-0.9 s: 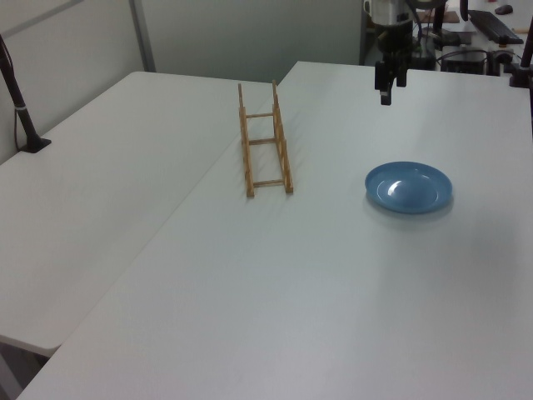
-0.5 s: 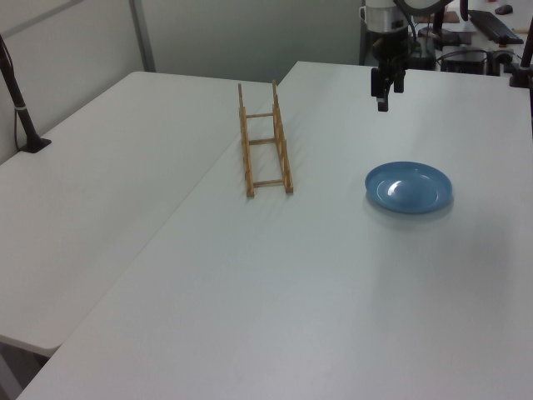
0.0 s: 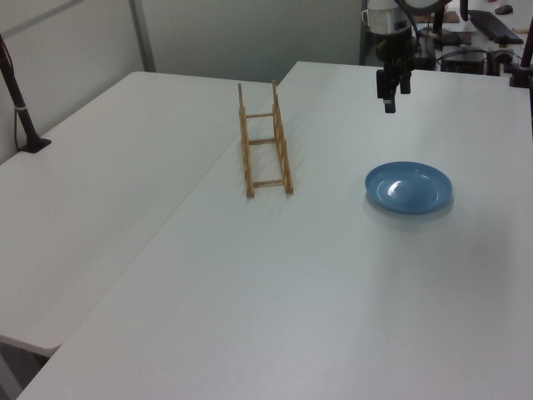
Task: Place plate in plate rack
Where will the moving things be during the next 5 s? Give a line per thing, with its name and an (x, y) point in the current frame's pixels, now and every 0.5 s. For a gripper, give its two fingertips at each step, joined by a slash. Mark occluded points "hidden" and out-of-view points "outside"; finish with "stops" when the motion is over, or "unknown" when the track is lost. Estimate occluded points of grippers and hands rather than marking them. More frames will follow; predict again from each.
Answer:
blue plate: (408, 188) (408, 188) (408, 188) (409, 189) (407, 190) (396, 190) (373, 166) (322, 116) (286, 77) (279, 64) (272, 78)
gripper: (405, 95)/(392, 112) (407, 112)/(402, 131) (394, 145)/(392, 161) (390, 164)/(391, 172) (392, 169)/(392, 173) (392, 168)/(393, 169) (373, 134)/(373, 135) (339, 85)/(338, 86) (316, 52)/(315, 53) (313, 43)/(312, 44) (306, 61)/(305, 62)

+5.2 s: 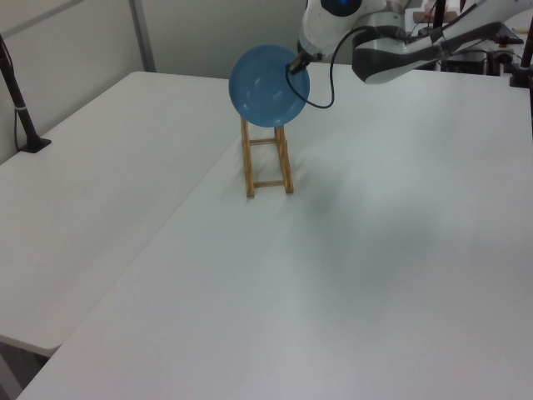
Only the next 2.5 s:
blue plate: (269, 86) (266, 88) (267, 92) (268, 105) (267, 112) (266, 112)
gripper: (303, 65)/(302, 66) (300, 67)/(298, 68) (301, 68)/(299, 69) (301, 81)/(299, 83) (303, 87)/(293, 95) (306, 86)/(276, 99)

